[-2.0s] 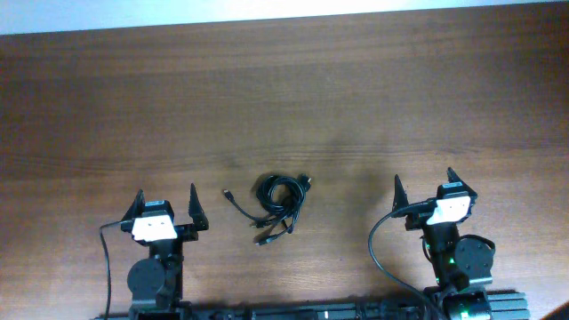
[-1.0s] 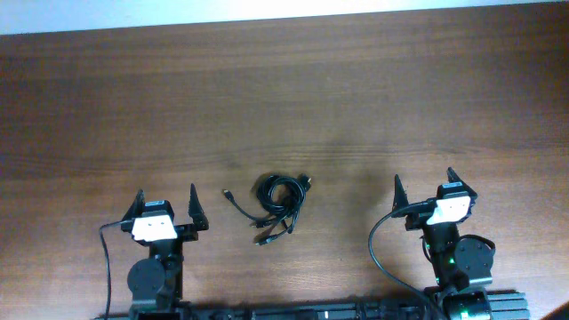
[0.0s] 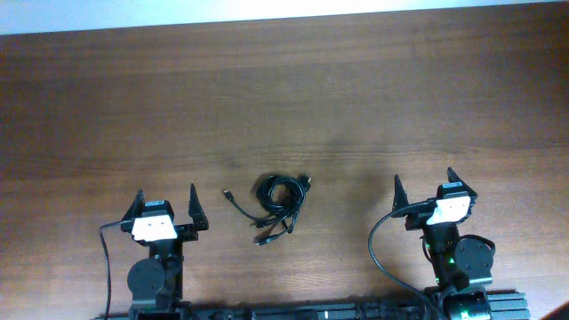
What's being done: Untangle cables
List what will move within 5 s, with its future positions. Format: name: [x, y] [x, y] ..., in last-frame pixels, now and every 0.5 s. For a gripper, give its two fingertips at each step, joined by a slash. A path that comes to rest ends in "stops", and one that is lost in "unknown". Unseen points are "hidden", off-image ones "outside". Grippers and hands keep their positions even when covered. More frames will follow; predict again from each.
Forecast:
robot's left gripper: [144, 191]/[192, 185] [144, 191]/[191, 185] [143, 191]/[191, 185] [150, 189]/[197, 186] [156, 189]/[204, 190] [168, 165]/[214, 169] [212, 150]/[253, 162] [236, 158]/[273, 172] [237, 160]/[274, 170] [241, 178]/[275, 184] [242, 192]/[268, 194]

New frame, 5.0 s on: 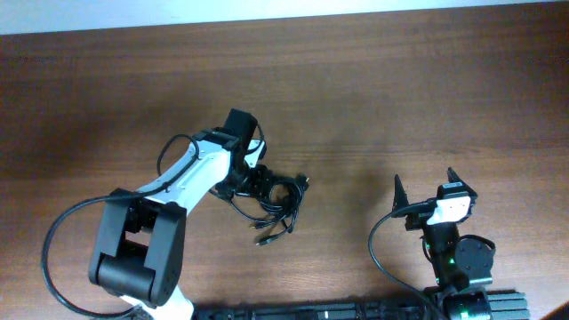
black tangled cable bundle: [277, 203] [271, 199] [270, 190] [269, 170] [273, 157] [279, 152] [295, 152] [323, 148] [342, 143] [354, 143] [357, 146]
robot's left gripper: [242, 192]/[268, 194] [244, 189]/[264, 190] [258, 184]/[258, 184] [261, 158]/[262, 158] [263, 140]/[264, 141] [263, 143]/[264, 143] [277, 150]/[278, 150] [312, 149]/[313, 149] [321, 137]/[322, 137] [343, 138]/[344, 138] [347, 141]/[348, 141]
robot's right gripper: [398, 176]/[445, 169] [398, 176]/[445, 169] [398, 176]/[445, 169] [398, 176]/[445, 169] [398, 176]/[445, 169] [381, 183]/[421, 172] [376, 175]/[413, 167] [357, 167]/[374, 162] [354, 176]/[370, 168] [351, 181]/[364, 170] [357, 176]/[358, 176]

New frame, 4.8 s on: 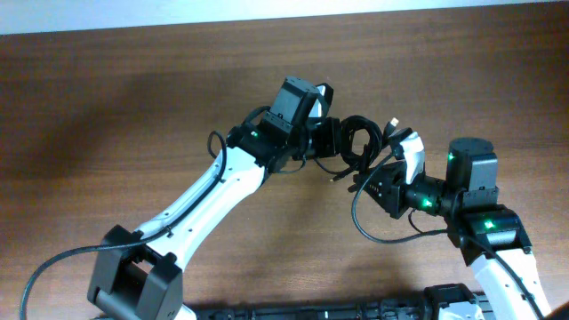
black tangled cable bundle: [357, 146] [357, 147] [357, 148] [353, 147] [339, 143] [333, 142] [331, 131] [332, 129] [322, 125] [299, 121] [318, 129]
robot's left gripper: [346, 141]/[347, 140] [346, 141]/[347, 141] [345, 139]/[346, 139] [344, 137]/[345, 137] [327, 126]/[328, 127] [323, 129]/[324, 129] [308, 109]/[309, 110] [330, 116]/[331, 117] [297, 103]/[298, 103] [276, 102]/[277, 102] [298, 113]/[299, 113]
robot's right gripper: [356, 177]/[359, 174] [357, 176]/[357, 176] [350, 175]/[350, 174] [348, 170]/[348, 170] [347, 168]/[347, 168] [343, 171]/[357, 158] [348, 166]/[368, 159] [351, 160]/[374, 156] [361, 162]/[390, 166] [349, 164]/[374, 160] [341, 178]/[351, 153]

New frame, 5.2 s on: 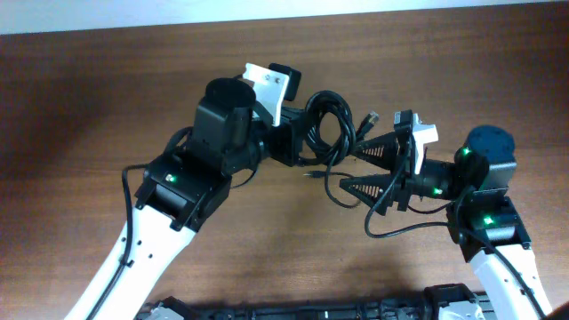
black tangled cable bundle: [332, 135] [341, 143] [339, 148] [339, 160] [336, 168] [332, 164] [314, 132] [316, 108] [327, 101] [336, 105] [342, 112]
robot's left gripper: [313, 117]/[314, 117] [327, 124]/[328, 125] [304, 110]/[348, 135] [308, 102]/[339, 151] [326, 121]/[337, 149] [335, 136]/[336, 138] [289, 105]/[291, 106] [290, 80]/[293, 80] [311, 83]/[313, 83] [324, 85]/[326, 86] [327, 90]/[329, 91]
robot's right gripper: [342, 181]/[348, 149] [346, 163]/[347, 157] [346, 164]/[346, 162] [343, 172]/[343, 172] [344, 179]/[344, 179] [345, 183]/[342, 173] [341, 157]/[349, 140] [351, 117]/[368, 107] [347, 129]/[358, 114] [346, 143]/[352, 120] [345, 143]/[352, 122]

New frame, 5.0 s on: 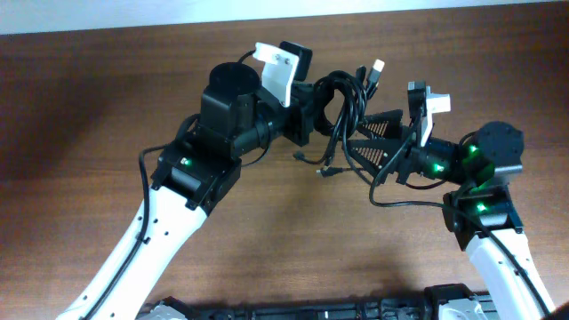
black tangled cable bundle: [342, 112] [326, 125] [328, 142] [340, 156] [342, 153] [342, 161] [344, 165] [347, 164] [342, 159] [340, 154] [338, 150]
robot's left gripper: [327, 90]/[329, 91] [324, 91]/[325, 94] [332, 122]/[332, 125] [355, 127]/[354, 129] [359, 123]/[358, 126] [359, 137]/[358, 139] [364, 149]/[363, 151] [369, 155]/[368, 158] [364, 150]/[363, 152] [376, 187]/[375, 190] [368, 141]/[368, 144]
robot's right gripper: [345, 143]/[352, 122] [351, 138]/[359, 122] [366, 137]/[373, 122] [365, 143]/[371, 124] [365, 145]/[370, 128] [364, 151]/[367, 133] [363, 155]/[365, 138] [362, 152]/[366, 134] [364, 131]/[376, 121] [392, 105]/[414, 111] [366, 129]/[390, 113]

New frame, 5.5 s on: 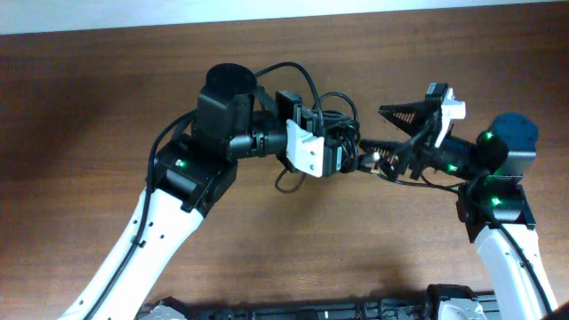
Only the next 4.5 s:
black tangled cable bundle: [335, 145] [341, 155] [347, 161] [352, 161] [354, 160] [355, 172] [346, 174] [322, 133] [318, 115] [356, 125]
robot's left gripper: [347, 123]/[347, 125] [354, 139]/[353, 142] [364, 149]/[363, 152] [369, 146]/[368, 149] [369, 145]/[369, 147] [368, 145]/[367, 148] [371, 177]/[370, 180] [333, 112]/[333, 115] [288, 82]/[290, 84] [338, 101]/[340, 101]
robot's right gripper: [362, 142]/[378, 110] [362, 161]/[369, 121] [364, 159]/[369, 120] [363, 145]/[373, 121] [363, 137]/[381, 123] [365, 132]/[387, 124] [381, 118]/[410, 121] [372, 120]/[397, 112] [366, 139]/[383, 109] [365, 157]/[374, 117]

